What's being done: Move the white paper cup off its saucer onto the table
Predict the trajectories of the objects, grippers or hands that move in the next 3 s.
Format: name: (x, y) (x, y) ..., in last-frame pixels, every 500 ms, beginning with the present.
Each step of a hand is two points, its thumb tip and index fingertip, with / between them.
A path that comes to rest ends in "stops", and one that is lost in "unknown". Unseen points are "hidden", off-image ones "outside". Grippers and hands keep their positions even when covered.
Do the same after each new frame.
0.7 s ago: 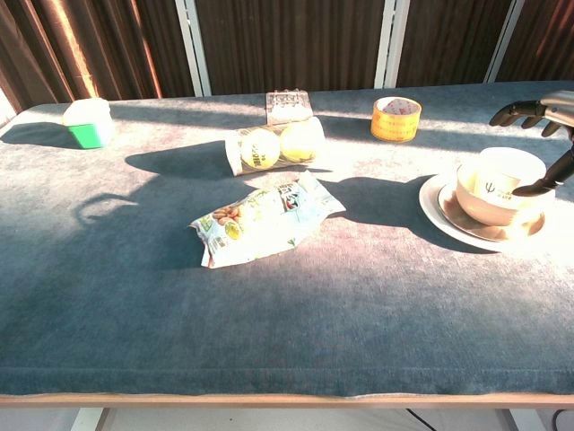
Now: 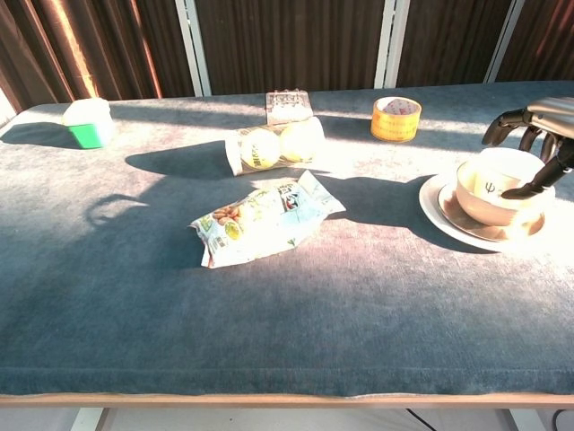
white paper cup: (505, 181) (511, 178) (464, 145) (387, 246) (380, 245) (387, 244) (387, 244)
five-fingered robot hand: (503, 195)/(484, 142) (500, 180)/(496, 146) (452, 144)/(448, 100) (378, 248)/(367, 207) (390, 249)/(354, 178) (409, 242)/(365, 136) outside

